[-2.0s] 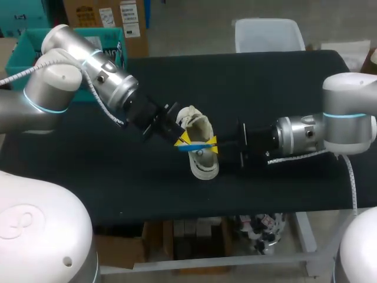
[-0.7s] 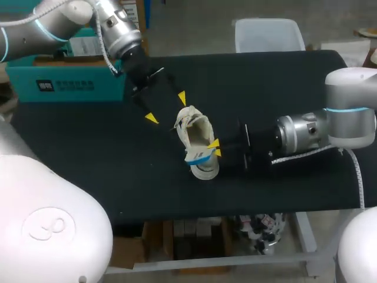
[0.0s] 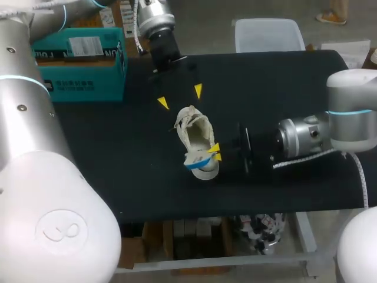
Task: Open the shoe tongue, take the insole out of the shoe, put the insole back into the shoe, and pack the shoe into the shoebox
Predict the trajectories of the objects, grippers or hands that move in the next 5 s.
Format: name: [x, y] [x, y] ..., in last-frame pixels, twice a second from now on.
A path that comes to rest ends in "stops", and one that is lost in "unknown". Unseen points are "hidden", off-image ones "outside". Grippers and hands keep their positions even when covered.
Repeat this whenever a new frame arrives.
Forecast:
robot's left gripper: [183, 98] [185, 97] [185, 97] [187, 96] [184, 106] [186, 130] [187, 131] [188, 143] [192, 144] stops
robot's right gripper: [211, 156] [211, 155] [211, 155] [211, 155] [211, 154] [209, 152] [209, 150] [211, 149] [211, 149] [209, 147] [208, 146]

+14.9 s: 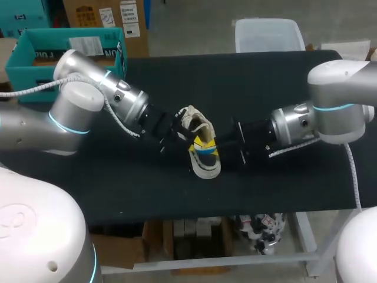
robot's left gripper: [199, 145] [201, 145] [202, 146] [200, 149] [199, 146] [200, 146] [200, 147] [201, 149] [199, 148] [185, 144] [166, 129]
robot's right gripper: [209, 150] [210, 151] [213, 153] [212, 154] [209, 152] [211, 152] [215, 155] [214, 155] [211, 154] [213, 158] [210, 162]

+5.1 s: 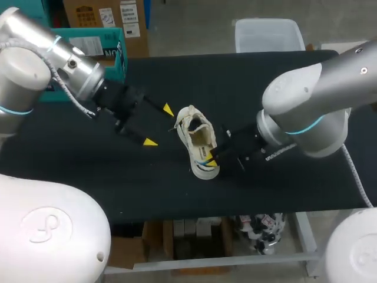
robot's left gripper: [161, 126] [145, 125] [140, 124] [132, 116] [137, 109] [138, 108] [140, 119] [145, 121] [152, 126] [159, 130] [169, 135]
robot's right gripper: [211, 162] [210, 160] [211, 156] [208, 155] [207, 162] [205, 158] [211, 149] [220, 142] [227, 132] [231, 127] [242, 117]

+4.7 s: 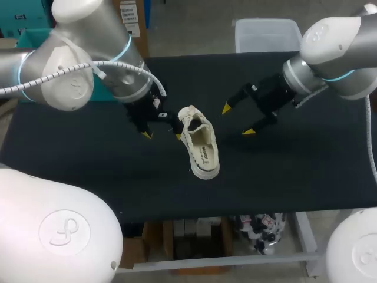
black and white canvas shoe: [199, 142] [199, 142] [199, 142] [199, 142] [199, 142] [191, 138] [180, 123] [169, 108] [152, 86] [124, 60] [84, 35]
white and blue insole: [200, 143] [200, 143] [200, 143] [200, 143] [200, 143] [191, 139] [180, 125] [169, 111] [152, 90] [123, 64] [84, 40]
robot's left gripper: [163, 132] [172, 138] [182, 139] [188, 135] [189, 136] [182, 131] [172, 112] [160, 93] [150, 74] [120, 36] [76, 16]
robot's right gripper: [237, 122] [242, 116] [244, 115] [249, 118] [248, 123] [247, 121] [241, 115] [241, 119] [247, 117] stops

